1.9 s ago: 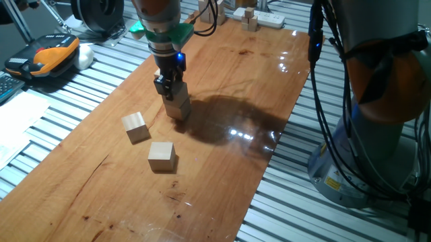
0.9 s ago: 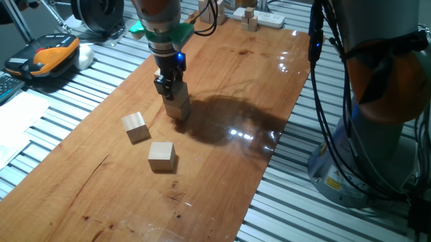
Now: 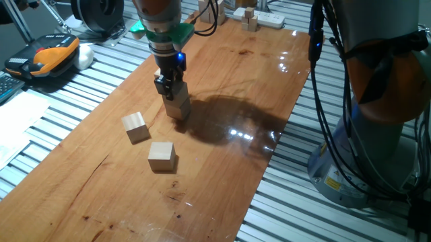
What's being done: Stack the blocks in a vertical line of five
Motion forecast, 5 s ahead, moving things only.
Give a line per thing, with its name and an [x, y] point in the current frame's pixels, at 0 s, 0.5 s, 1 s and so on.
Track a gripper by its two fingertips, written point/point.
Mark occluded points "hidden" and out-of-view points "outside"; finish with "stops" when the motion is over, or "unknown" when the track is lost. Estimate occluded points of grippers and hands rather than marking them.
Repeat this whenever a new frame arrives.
gripper: [170, 97]/[179, 85] [170, 98]/[179, 86] [170, 98]/[179, 86] [170, 98]/[180, 86] [171, 99]/[180, 87] [171, 98]/[180, 86] [171, 98]/[180, 87] [170, 99]/[180, 87] [169, 99]/[181, 86] [168, 96]/[180, 83] [167, 89]/[180, 76]

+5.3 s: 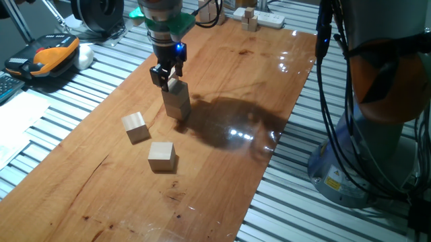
gripper: [166, 89]/[178, 75] [166, 88]/[179, 75] [162, 89]/[175, 75] [159, 96]/[172, 84] [162, 100]/[172, 90] [167, 99]/[172, 94] [171, 103]/[171, 103] [171, 106]/[171, 106] stops

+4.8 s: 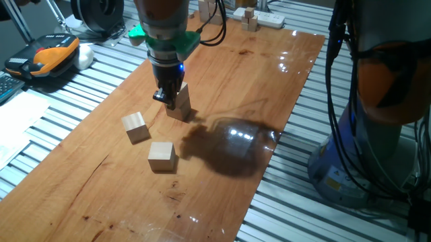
gripper: [171, 107]/[171, 107] [169, 110]/[172, 106] [163, 116]/[169, 109] [160, 122]/[168, 110] [158, 126]/[164, 113] [154, 139]/[164, 121] [152, 143]/[162, 123] [151, 149]/[161, 129] [148, 152]/[161, 128] [146, 156]/[160, 131] [146, 158]/[158, 134]

